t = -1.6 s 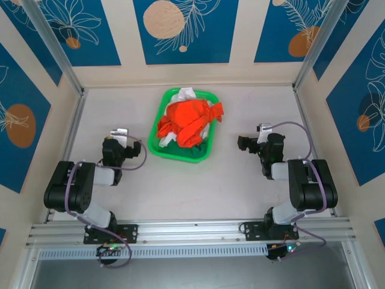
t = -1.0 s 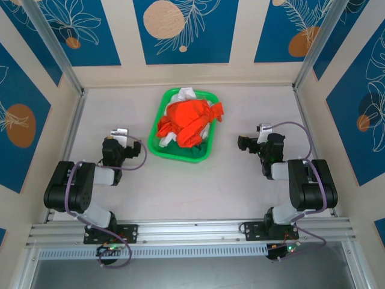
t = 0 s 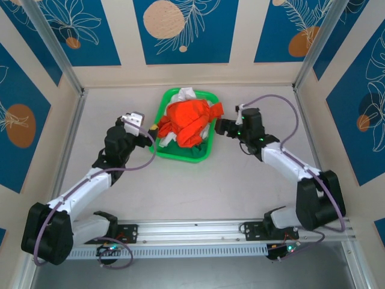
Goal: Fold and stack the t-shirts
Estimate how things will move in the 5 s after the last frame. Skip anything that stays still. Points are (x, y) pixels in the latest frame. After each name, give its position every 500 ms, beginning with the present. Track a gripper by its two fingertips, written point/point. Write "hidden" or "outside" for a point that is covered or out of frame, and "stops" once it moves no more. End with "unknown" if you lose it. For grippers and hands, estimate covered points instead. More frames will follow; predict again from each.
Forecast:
green plastic basket: (183, 125) (208, 124) (232, 123) (244, 122) (244, 122) (255, 119) (281, 117) (295, 117) stops
orange t-shirt: (189, 121) (213, 120) (237, 119) (248, 118) (249, 118) (259, 114) (284, 111) (297, 111) stops
white t-shirt: (183, 117) (207, 115) (231, 114) (242, 113) (242, 113) (251, 111) (275, 110) (288, 110) stops
dark green t-shirt: (185, 148) (209, 147) (234, 145) (245, 144) (246, 144) (259, 140) (289, 136) (306, 135) stops
robot's left gripper: (131, 118)/(153, 125) (132, 120)/(153, 128) (132, 122)/(154, 130) (138, 123)/(158, 133) (139, 124)/(159, 135) (138, 124)/(158, 135) (141, 125)/(160, 136) (142, 125)/(161, 136) (143, 125)/(162, 136) (167, 130)/(182, 145) (175, 131)/(188, 148)
robot's right gripper: (219, 123)/(236, 125) (215, 130)/(223, 131) (259, 127)/(266, 130) (241, 110)/(258, 113) (206, 115)/(219, 115) (224, 119)/(227, 118) (256, 119)/(259, 118) (265, 120)/(268, 120) (255, 112)/(272, 109) (281, 100)/(302, 103) (293, 106)/(293, 106)

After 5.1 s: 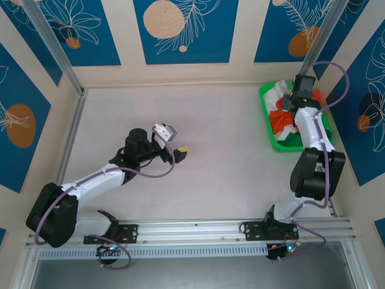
orange t-shirt: (295, 113) (253, 77) (211, 105) (192, 135) (190, 137) (190, 137) (190, 137) (190, 135) (188, 137) (189, 140) (190, 143)
robot's left gripper: (175, 131)/(188, 148) (175, 129)/(189, 146) (159, 128)/(176, 143) (149, 141)/(168, 151) (147, 166)/(165, 158) (160, 167)/(168, 160) (165, 163)/(165, 163) (154, 153)/(154, 153) (132, 137)/(132, 137) (125, 132)/(125, 132) (129, 128)/(139, 124)
robot's right gripper: (294, 102)/(295, 102) (285, 47)/(286, 47) (223, 42)/(224, 42) (213, 103)/(229, 103) (211, 133)/(225, 136) (216, 136)/(228, 139) (217, 139)/(221, 141) (227, 129)/(227, 129) (246, 113)/(246, 113) (246, 113)/(246, 113) (235, 115)/(235, 115)

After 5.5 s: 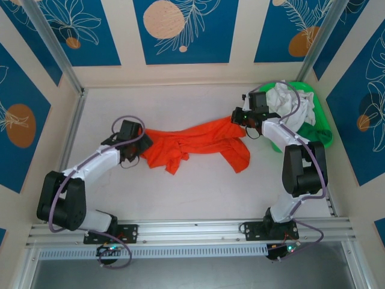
orange t-shirt: (190, 143) (191, 144) (191, 143) (191, 143) (189, 143) (182, 144) (176, 146) (175, 146) (175, 145) (175, 138) (174, 136)
robot's left gripper: (136, 152)/(147, 142) (146, 155)/(151, 150) (148, 152)/(148, 152) (142, 147)/(142, 147) (136, 146)/(136, 146) (122, 147)/(122, 147) (123, 151)/(123, 151) (122, 151)/(122, 151) (120, 148)/(120, 148) (96, 123)/(96, 123) (102, 118)/(102, 118)
robot's right gripper: (234, 116)/(234, 116) (234, 117)/(234, 117) (239, 122)/(250, 128) (243, 125)/(250, 135) (244, 113)/(249, 123) (226, 121)/(232, 130) (223, 121)/(228, 131) (227, 119)/(229, 123) (230, 118)/(231, 118) (247, 96)/(247, 96) (245, 92)/(246, 92)

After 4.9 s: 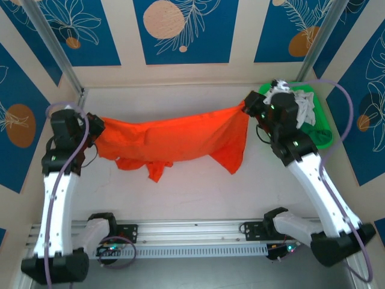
orange t-shirt: (174, 138) (172, 121) (170, 105) (168, 94) (168, 107) (166, 56) (180, 96) (182, 138) (182, 140) (183, 143) (183, 147)
robot's left gripper: (99, 120)/(99, 120) (113, 99)/(113, 99) (95, 54)/(95, 54) (67, 57)/(67, 57) (86, 53)/(86, 53) (78, 15)/(78, 15) (105, 100)/(105, 100) (125, 161)/(125, 161) (124, 168)/(124, 168) (121, 172)/(121, 172) (124, 182)/(124, 182)
robot's right gripper: (250, 94)/(251, 94) (230, 65)/(231, 65) (233, 42)/(234, 42) (263, 42)/(263, 42) (250, 36)/(251, 36) (262, 4)/(263, 4) (258, 95)/(259, 95) (245, 146)/(245, 146) (250, 162)/(251, 163) (256, 170)/(257, 170) (255, 183)/(255, 183)

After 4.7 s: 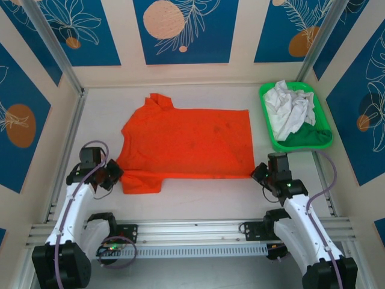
orange t-shirt: (183, 144) (183, 148) (183, 145) (182, 137) (183, 134) stops
robot's left gripper: (121, 173)/(121, 173) (124, 183)/(124, 183) (121, 171)/(121, 171) (120, 150)/(120, 150) (123, 139)/(123, 139) (125, 133)/(125, 133) (127, 135)/(127, 135) stops
robot's right gripper: (257, 172)/(257, 172) (254, 186)/(254, 186) (254, 172)/(255, 172) (253, 150)/(253, 150) (253, 143)/(254, 143) (253, 138)/(253, 139) (252, 140)/(252, 140) (254, 146)/(254, 147) (256, 153)/(257, 153) (255, 143)/(256, 144) (253, 140)/(253, 140)

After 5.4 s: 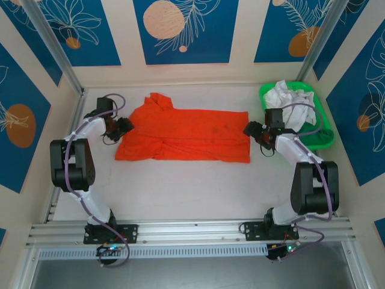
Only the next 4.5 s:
orange t-shirt: (182, 132) (182, 132) (182, 134) (181, 137) (182, 144) (183, 150) stops
robot's left gripper: (123, 135)/(131, 129) (136, 135)/(144, 130) (125, 151)/(136, 143) (124, 159)/(135, 151) (119, 175)/(130, 166) (127, 135)/(136, 126) (137, 126)/(141, 122) (137, 129)/(141, 126) (139, 128)/(139, 128) (138, 131)/(138, 131)
robot's right gripper: (248, 131)/(262, 139) (225, 143)/(239, 147) (225, 148)/(237, 153) (227, 150)/(239, 155) (231, 165)/(244, 170) (217, 138)/(230, 141) (218, 138)/(231, 141) (220, 146)/(234, 149) (225, 135)/(238, 139) (241, 121)/(251, 125)

